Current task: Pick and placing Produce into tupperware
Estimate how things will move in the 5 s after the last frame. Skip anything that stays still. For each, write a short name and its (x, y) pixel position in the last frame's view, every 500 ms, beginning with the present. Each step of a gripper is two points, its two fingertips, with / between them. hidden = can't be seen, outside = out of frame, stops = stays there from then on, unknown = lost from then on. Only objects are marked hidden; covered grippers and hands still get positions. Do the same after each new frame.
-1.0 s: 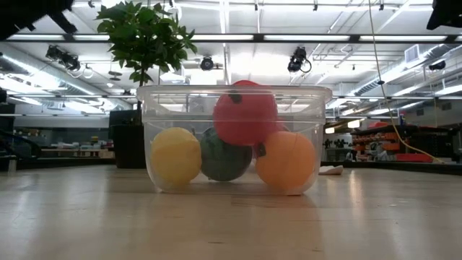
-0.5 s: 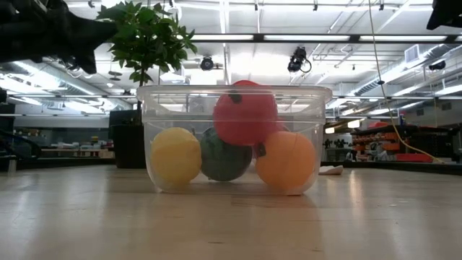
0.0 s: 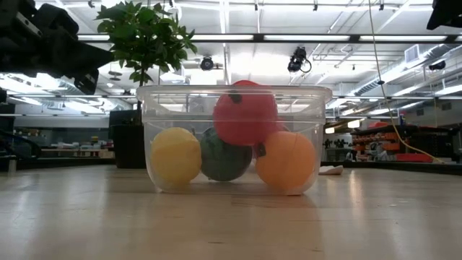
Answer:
robot's right gripper: (431, 29)/(430, 29) (407, 2)/(407, 3) outside outside outside outside (367, 11)/(367, 12) (358, 36)/(358, 36) (363, 58)/(362, 58) (364, 73)/(364, 74) (362, 64)/(361, 64)

